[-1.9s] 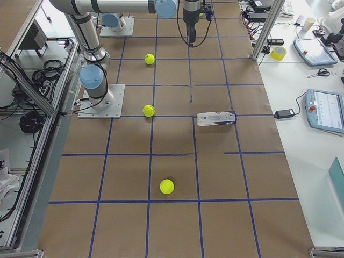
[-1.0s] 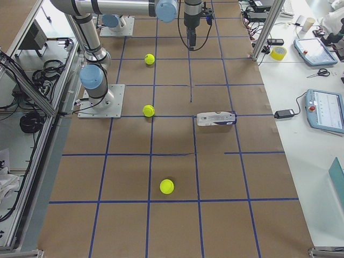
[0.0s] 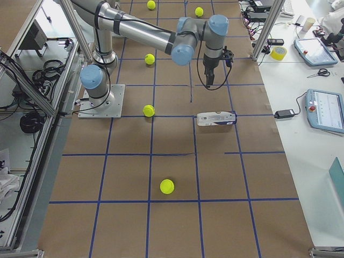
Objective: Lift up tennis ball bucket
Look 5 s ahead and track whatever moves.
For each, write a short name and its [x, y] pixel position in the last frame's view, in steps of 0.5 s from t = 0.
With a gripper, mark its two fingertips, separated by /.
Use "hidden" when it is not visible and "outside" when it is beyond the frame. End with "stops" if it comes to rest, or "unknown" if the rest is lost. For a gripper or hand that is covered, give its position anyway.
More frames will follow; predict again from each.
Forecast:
white tennis ball can: [217, 119] [217, 119] [217, 119] [217, 116] [217, 114] [216, 102] [212, 74] [207, 61] [201, 54] [196, 46] [195, 47]
left gripper: [209, 88]/[210, 82] [215, 107]/[216, 100] [221, 125]/[221, 115] [221, 124]/[221, 114] [221, 122]/[220, 112] [220, 110]/[219, 101] [219, 79]/[213, 73] [213, 64]/[206, 60] [206, 54]/[199, 52] [200, 44]/[191, 45] [199, 45]/[191, 45]

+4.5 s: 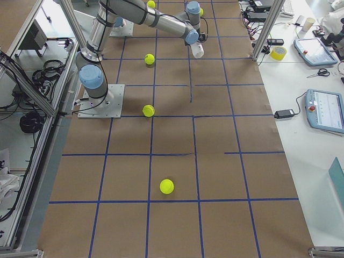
left gripper: [199, 44]/[191, 45] [199, 45]/[191, 45] [199, 46]/[190, 46] [199, 46]/[190, 46] [207, 43]/[197, 42] [210, 43]/[198, 41] [210, 47]/[196, 42] [200, 44]/[187, 37] [196, 44]/[186, 37] [194, 44]/[187, 37] [191, 44]/[188, 38]

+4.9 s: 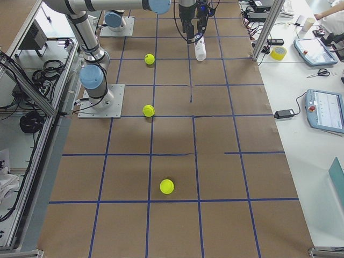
white tennis ball can: [199, 48] [202, 45] [204, 42] [206, 39] [210, 36] [211, 33] [209, 32] [206, 31] stops
right gripper: [198, 34]/[204, 34] [200, 32]/[205, 32] [202, 29]/[207, 29] [204, 27]/[210, 27] [209, 25]/[214, 25] [210, 24]/[216, 24] [208, 24]/[213, 24] [205, 22]/[211, 23] [204, 19]/[209, 20] [203, 15]/[207, 16] [202, 13]/[206, 14]

